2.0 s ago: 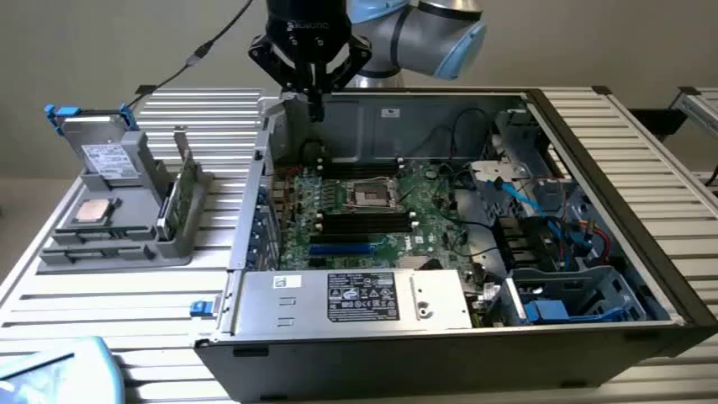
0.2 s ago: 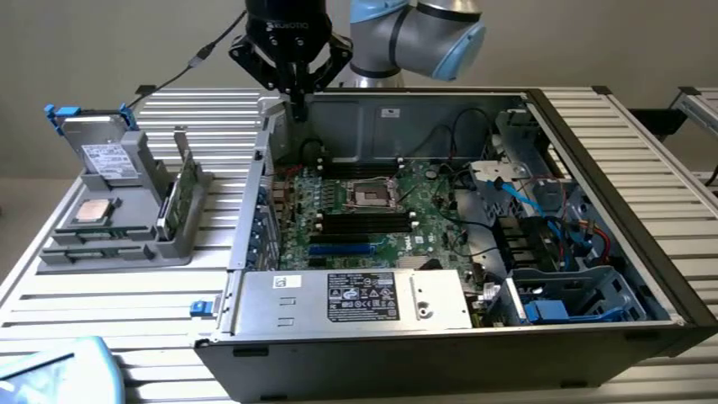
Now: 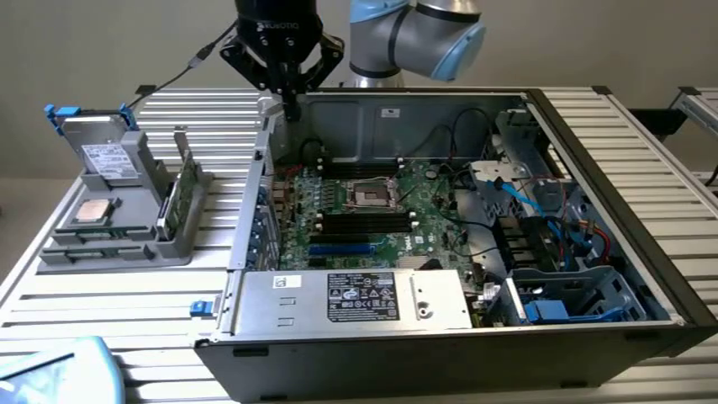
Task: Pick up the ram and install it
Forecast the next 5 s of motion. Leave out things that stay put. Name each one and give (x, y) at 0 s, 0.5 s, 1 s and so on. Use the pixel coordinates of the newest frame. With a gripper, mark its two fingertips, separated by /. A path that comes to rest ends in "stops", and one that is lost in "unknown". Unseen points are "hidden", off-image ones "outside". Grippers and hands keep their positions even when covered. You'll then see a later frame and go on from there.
gripper: (291, 114)/(291, 114) (272, 115)/(272, 115) (253, 116)/(253, 116) (234, 117)/(234, 117) (216, 118)/(216, 118) (197, 119)/(197, 119) (178, 120)/(178, 120) (159, 121)/(159, 121) (140, 122)/(140, 122) (122, 123)/(121, 123) (108, 127)/(108, 127)

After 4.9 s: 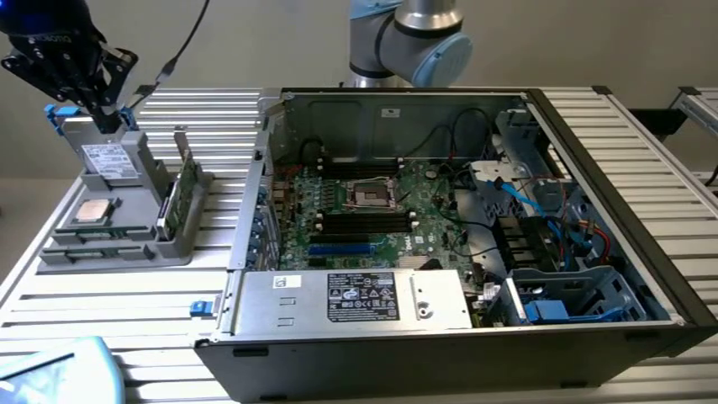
gripper: (111, 126)/(111, 126) (97, 133)/(97, 133) (84, 140)/(84, 140) (76, 147)/(76, 147) (71, 151)/(70, 151) stops

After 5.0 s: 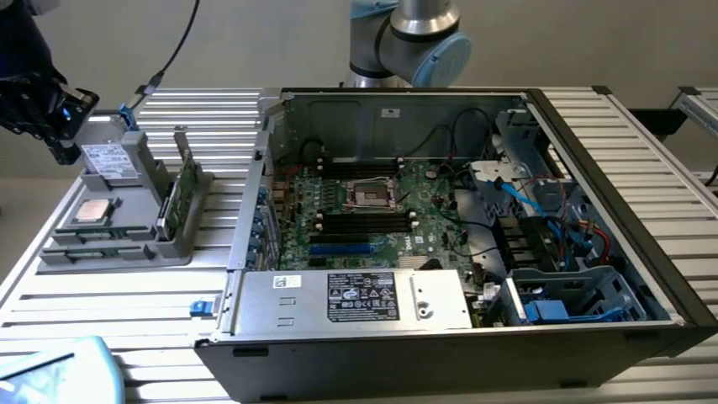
gripper: (70, 156)/(69, 156) (70, 158)/(69, 158) (70, 160)/(69, 160) (70, 162)/(70, 162) (70, 165)/(70, 165) (71, 168)/(71, 168) (72, 171)/(72, 171) (73, 174)/(73, 174) (75, 176)/(75, 176) stops

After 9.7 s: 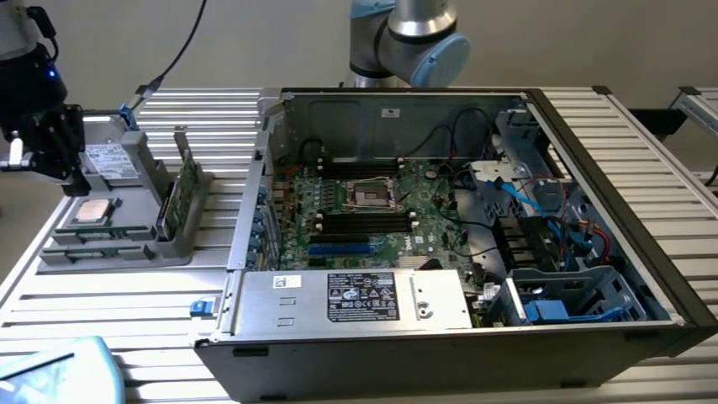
gripper: (78, 190)/(78, 190) (78, 190)/(77, 191) (80, 187)/(75, 194) (79, 189)/(72, 200) (78, 195)/(71, 207) (79, 203)/(72, 214) (80, 209)/(73, 221) (81, 216)/(75, 228) (82, 222)/(76, 234) (85, 227)/(79, 239) (88, 229)/(83, 241)

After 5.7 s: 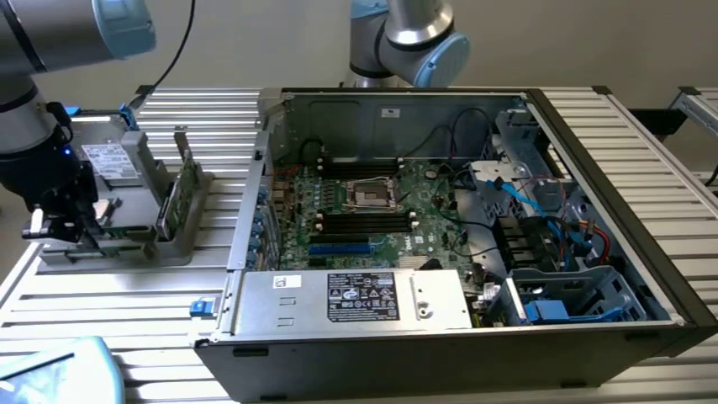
gripper: (93, 235)/(87, 247) (96, 238)/(91, 250) (99, 239)/(94, 251) (102, 242)/(98, 254) (103, 243)/(99, 255) (105, 245)/(101, 257) stops

